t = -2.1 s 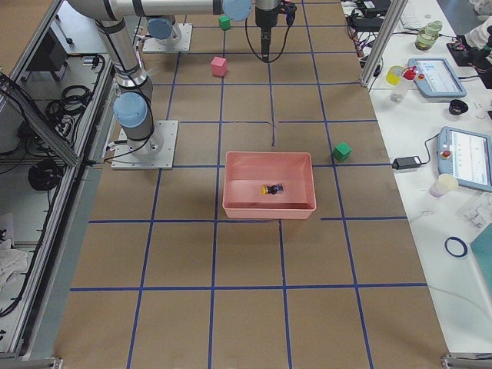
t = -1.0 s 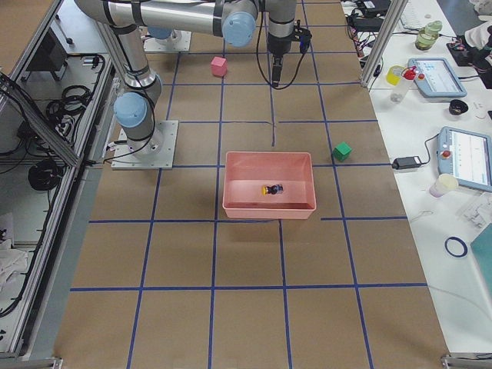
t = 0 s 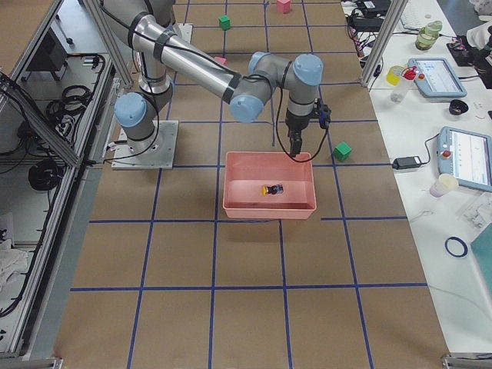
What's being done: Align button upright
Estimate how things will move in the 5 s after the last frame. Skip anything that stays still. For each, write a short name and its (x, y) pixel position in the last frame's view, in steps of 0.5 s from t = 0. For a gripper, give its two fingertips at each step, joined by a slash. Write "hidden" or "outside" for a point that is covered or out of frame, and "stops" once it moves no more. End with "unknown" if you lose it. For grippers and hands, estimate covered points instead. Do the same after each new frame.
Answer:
yellow-capped black push button: (272, 189) (272, 189) (272, 189) (272, 189) (272, 189) (272, 189) (273, 188) (273, 186) (274, 184) (283, 167) (285, 131)
robot's left gripper: outside outside outside outside outside outside outside outside outside stops
robot's right gripper: (290, 138)/(292, 157) (286, 162)/(288, 181) (277, 170)/(279, 189) (276, 171)/(279, 190) (276, 172)/(278, 191) (275, 174)/(278, 192) (276, 176)/(279, 194) (274, 177)/(277, 194) (275, 183)/(277, 190) (287, 172)/(289, 178) (295, 122)/(297, 128)

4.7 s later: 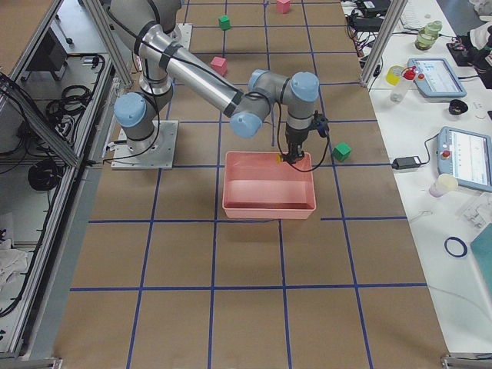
yellow-capped black push button: (288, 158) (284, 113) (279, 71) (273, 73) (267, 75) (265, 77) stops
robot's left gripper: outside/(264, 1) outside/(263, 2) outside/(263, 1) outside outside outside/(263, 3) outside/(263, 6) outside/(263, 7) (258, 5)/(261, 14) (261, 25)/(266, 33) (260, 50)/(265, 58)
robot's right gripper: (291, 156)/(293, 163) (294, 98)/(296, 104) (284, 70)/(285, 75) (276, 68)/(277, 72) (271, 74)/(272, 78) (269, 77)/(270, 81) (267, 74)/(269, 83) (274, 65)/(276, 77) (279, 72)/(283, 86) (277, 55)/(280, 70) (274, 41)/(277, 56)

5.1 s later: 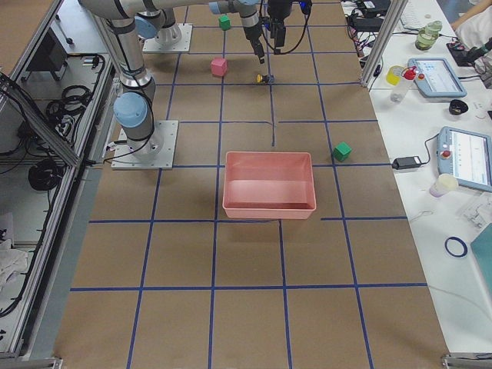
yellow-capped black push button: (264, 78) (264, 78) (265, 78) (267, 77) (270, 76) (269, 74) (267, 70) (264, 68) (261, 73) (259, 77) (258, 79)
robot's left gripper: (258, 55)/(263, 62) (257, 65)/(261, 74) (256, 73)/(260, 81) (258, 75)/(261, 83) (264, 77)/(267, 81) (260, 75)/(264, 78) (262, 65)/(269, 66) (258, 68)/(265, 69) (254, 73)/(261, 75) (253, 75)/(260, 77) (250, 70)/(266, 74)

